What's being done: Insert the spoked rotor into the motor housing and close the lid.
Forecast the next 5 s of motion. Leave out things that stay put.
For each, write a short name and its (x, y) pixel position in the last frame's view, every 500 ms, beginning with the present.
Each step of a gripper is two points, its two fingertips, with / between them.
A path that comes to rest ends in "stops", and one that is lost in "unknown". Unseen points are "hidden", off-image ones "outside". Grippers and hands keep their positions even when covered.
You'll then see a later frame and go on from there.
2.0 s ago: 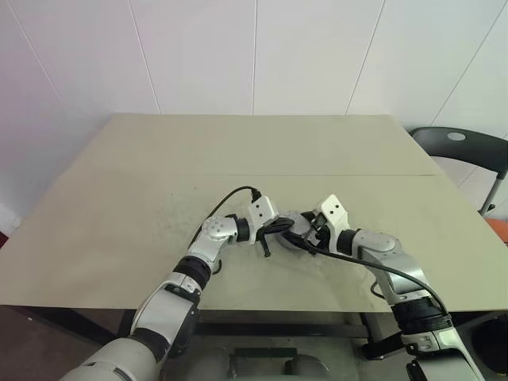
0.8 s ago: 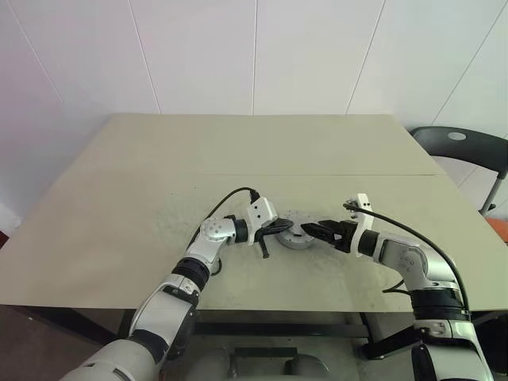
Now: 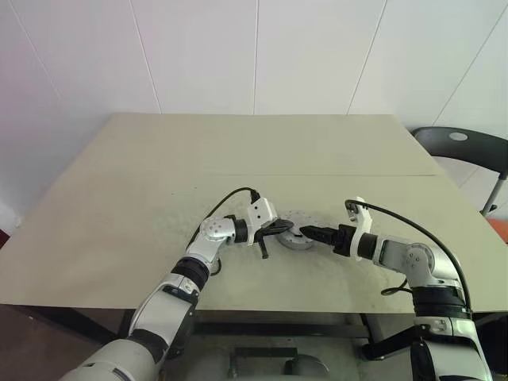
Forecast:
round grey motor housing: (296, 229) (279, 226) (279, 223) (280, 218) (281, 212) (281, 209) (280, 209) (279, 208) (275, 204) (271, 201) (254, 193)
left gripper: (294, 225)/(291, 222) (289, 217)/(287, 215) (282, 214)/(280, 212) (272, 211)/(270, 209) (267, 204)/(265, 205) (267, 200)/(265, 204) (271, 199)/(268, 206) (275, 198)/(271, 208) (277, 195)/(272, 205) (279, 191)/(274, 202) (259, 181)/(257, 194)
right gripper: (299, 229)/(307, 233) (287, 213)/(290, 223) (290, 213)/(293, 222) (292, 209)/(295, 218) (294, 203)/(296, 213) (293, 201)/(295, 211) (293, 202)/(294, 212) (292, 201)/(293, 212) (289, 199)/(289, 209) (286, 196)/(285, 207) (292, 188)/(291, 201)

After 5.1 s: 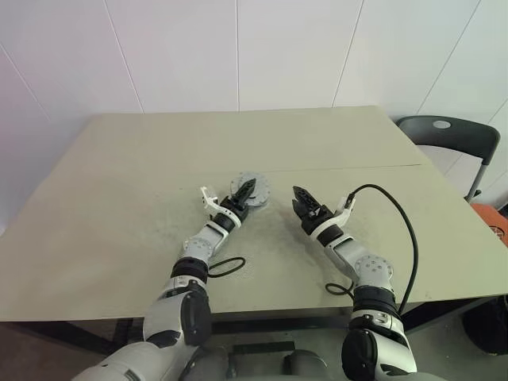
round grey motor housing: (250, 191) (206, 191) (188, 196) (193, 195) (195, 194) stops
left gripper: (255, 179)/(252, 191) (209, 180)/(207, 190) (189, 178)/(187, 191) (176, 184)/(170, 181) (219, 181)/(199, 174) (244, 191)/(223, 175) (245, 205)/(226, 183) (248, 208)/(229, 186) (251, 207)/(232, 185) stops
right gripper: (294, 187)/(292, 199) (288, 187)/(287, 199) (287, 188)/(287, 201) (283, 194)/(285, 205) (294, 185)/(312, 184) (297, 195)/(320, 181) (295, 205)/(317, 189) (294, 206)/(317, 189) (295, 204)/(317, 187) stops

